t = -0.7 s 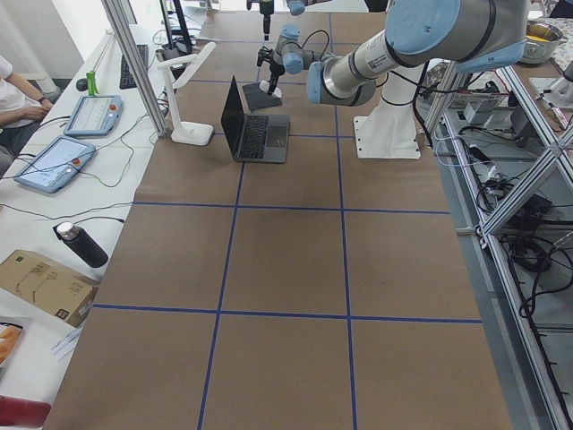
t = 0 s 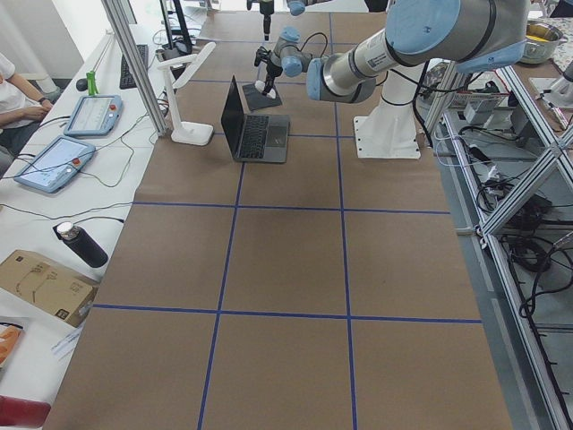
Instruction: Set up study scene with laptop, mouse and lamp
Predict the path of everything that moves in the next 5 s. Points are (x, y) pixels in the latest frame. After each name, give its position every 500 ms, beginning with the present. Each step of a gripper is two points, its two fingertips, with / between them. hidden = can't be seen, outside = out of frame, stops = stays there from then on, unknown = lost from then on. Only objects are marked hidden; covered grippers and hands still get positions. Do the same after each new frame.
robot's left gripper: (264, 95)/(265, 87) (263, 95)/(266, 83) (262, 86)/(265, 73) (263, 104)/(266, 90) (248, 149)/(255, 133) (235, 199)/(244, 179) (219, 248)/(231, 225) (218, 258)/(229, 234) (222, 262)/(232, 238) stops

